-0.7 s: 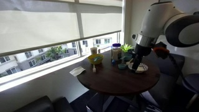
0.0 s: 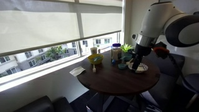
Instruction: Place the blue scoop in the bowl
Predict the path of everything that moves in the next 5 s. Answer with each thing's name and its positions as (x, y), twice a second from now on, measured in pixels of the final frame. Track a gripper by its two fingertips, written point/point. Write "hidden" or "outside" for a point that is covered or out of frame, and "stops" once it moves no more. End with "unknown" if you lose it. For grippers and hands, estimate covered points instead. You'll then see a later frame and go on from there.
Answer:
blue measuring scoop: (123, 66) (123, 66) (123, 66) (123, 66) (123, 66) (123, 66) (123, 66) (123, 66) (132, 63) (141, 61) (144, 61)
gripper: (136, 65)/(133, 72) (134, 62)/(135, 69) (134, 58)/(136, 61) (132, 57)/(133, 61) (124, 61)/(125, 64) (122, 65)/(123, 68) (123, 67)/(123, 69) (121, 66)/(121, 67) (120, 61)/(120, 62) (136, 60)/(136, 60) (142, 63)/(142, 63)

